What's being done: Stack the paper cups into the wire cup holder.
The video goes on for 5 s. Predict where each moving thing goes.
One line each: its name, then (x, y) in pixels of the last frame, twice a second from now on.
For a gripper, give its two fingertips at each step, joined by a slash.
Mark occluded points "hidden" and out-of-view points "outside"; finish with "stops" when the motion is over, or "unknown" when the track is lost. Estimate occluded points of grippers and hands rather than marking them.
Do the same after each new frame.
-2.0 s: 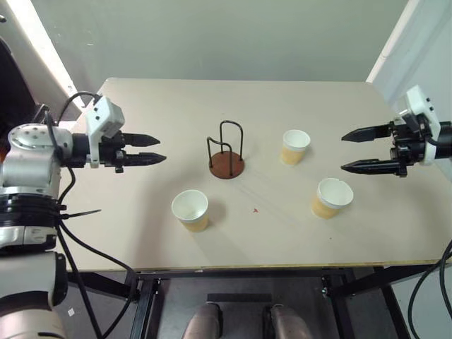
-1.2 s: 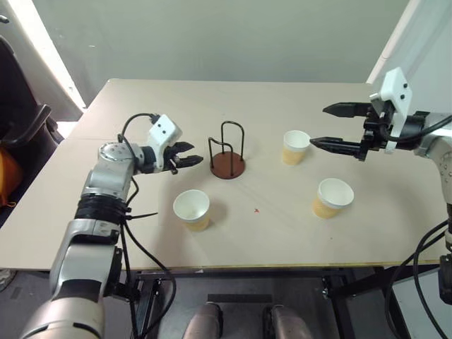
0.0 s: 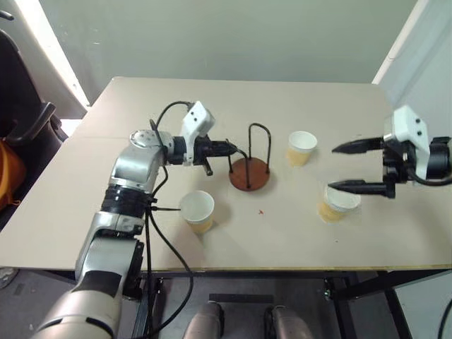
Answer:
wire cup holder with wooden base: (249, 162) (263, 189) (270, 203) (271, 207) (270, 208) (270, 208) (270, 208) (268, 208) stops
yellow and white paper cup: (340, 201) (340, 201) (341, 201) (341, 201) (341, 201) (340, 201) (337, 200) (309, 182) (277, 172) (277, 183) (269, 199)
left gripper: (237, 148)/(237, 150) (253, 172)/(253, 175) (263, 184)/(262, 188) (251, 170)/(250, 190) (230, 149)/(230, 183) (210, 148)/(210, 187) (207, 152)/(208, 191) (206, 153)/(208, 192) (205, 155)/(208, 194) (203, 152)/(207, 189) (199, 144)/(207, 177)
right gripper: (331, 151)/(327, 185) (333, 169)/(332, 202) (336, 181)/(335, 214) (341, 184)/(340, 218) (349, 184)/(348, 216) (340, 192)/(340, 217) (341, 202)/(337, 213) (320, 186)/(312, 197) (292, 174)/(284, 188) (292, 165)/(288, 182) (293, 126)/(293, 154)

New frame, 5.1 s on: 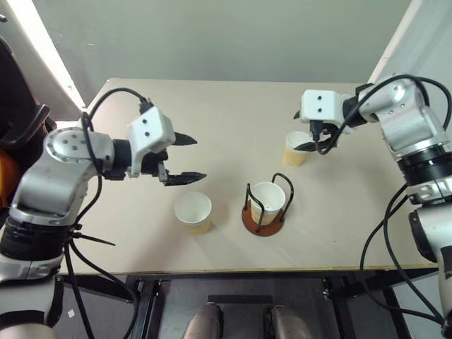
yellow and white paper cup: (297, 149) (296, 148) (296, 149) (284, 122) (272, 131) (268, 167) (271, 177) (262, 198) (264, 198) (264, 198) (268, 198)
yellow and white paper cup: (194, 213) (191, 214) (192, 214) (192, 215) (191, 214) (189, 213) (189, 213) (189, 213) (191, 212) (191, 212) (220, 189)
left gripper: (198, 143)/(207, 175) (201, 147)/(211, 182) (199, 146)/(210, 182) (199, 150)/(206, 188) (197, 156)/(200, 196) (194, 159)/(196, 198) (190, 160)/(194, 198) (190, 160)/(193, 198) (194, 167)/(192, 198) (203, 184)/(200, 202) (232, 166)/(230, 177)
right gripper: (293, 118)/(294, 148) (296, 128)/(295, 151) (295, 140)/(294, 153) (290, 124)/(285, 134) (283, 136)/(277, 149) (278, 174)/(276, 184) (281, 180)/(284, 191) (267, 173)/(286, 200) (251, 147)/(260, 190) (261, 153)/(267, 198) (294, 148)/(295, 192)

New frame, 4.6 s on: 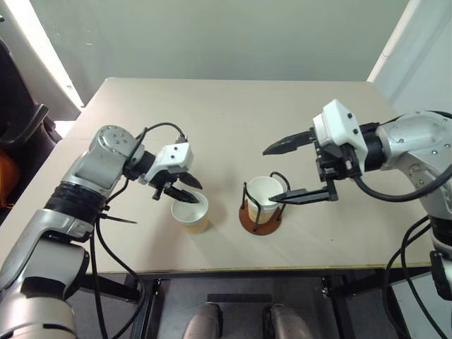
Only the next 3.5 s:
wire cup holder with wooden base: (262, 207) (267, 208) (271, 208) (277, 211) (279, 211) (277, 211) (274, 210) (273, 209)
yellow and white paper cup: (263, 203) (268, 203) (273, 203) (280, 205) (282, 206) (281, 206) (278, 205) (277, 205)
yellow and white paper cup: (264, 198) (269, 198) (274, 198) (281, 201) (283, 202) (282, 202) (279, 201) (278, 201)
yellow and white paper cup: (191, 212) (227, 184) (263, 155) (275, 171) (281, 181) (283, 190) (281, 196) (279, 195)
left gripper: (203, 189)/(199, 202) (240, 161)/(238, 171) (277, 133)/(276, 140) (290, 151)/(289, 159) (298, 162)/(295, 170) (291, 158)/(284, 172) (245, 140)/(238, 165) (150, 150)/(158, 172)
right gripper: (262, 154)/(268, 199) (302, 147)/(302, 190) (341, 139)/(335, 180) (352, 150)/(342, 192) (355, 157)/(344, 199) (349, 158)/(339, 199) (341, 156)/(336, 195) (353, 151)/(350, 187)

